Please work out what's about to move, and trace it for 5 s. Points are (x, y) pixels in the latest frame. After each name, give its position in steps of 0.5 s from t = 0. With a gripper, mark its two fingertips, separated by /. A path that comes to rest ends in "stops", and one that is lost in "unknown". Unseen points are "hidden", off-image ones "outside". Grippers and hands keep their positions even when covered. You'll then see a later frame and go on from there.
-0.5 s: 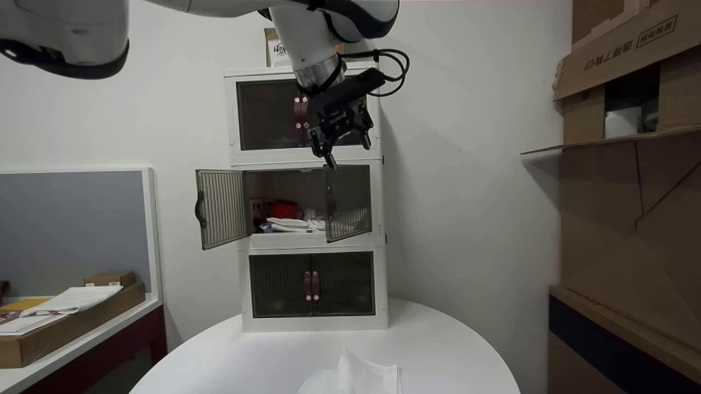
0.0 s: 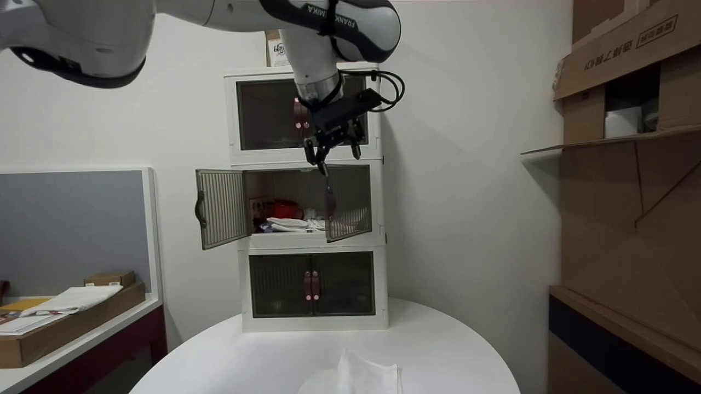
gripper: (356, 162)/(327, 177) (344, 171)/(316, 185) (311, 174)/(284, 186) (313, 149)/(287, 161) (348, 159)/(319, 172) (342, 186)/(311, 194) (334, 186)/(303, 192) (327, 192)/(298, 198) (324, 197)/(295, 202) (313, 201)/(285, 207) (312, 203)/(284, 209)

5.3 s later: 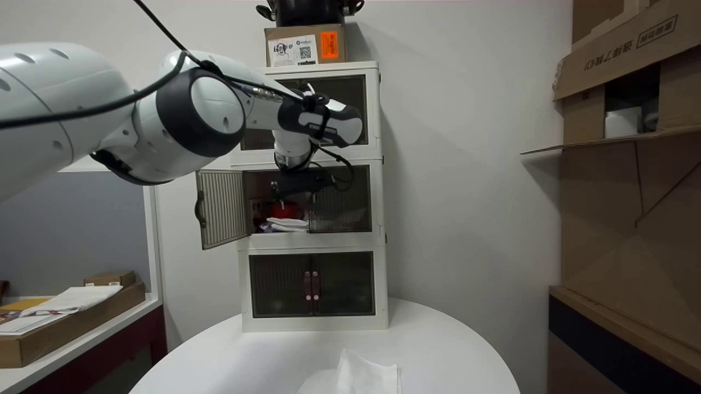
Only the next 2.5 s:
gripper: (312, 203)/(284, 209) (312, 203)/(284, 209) (317, 204)/(290, 211) (337, 228)/(309, 236) (392, 237)/(365, 254) (446, 161)/(419, 185)

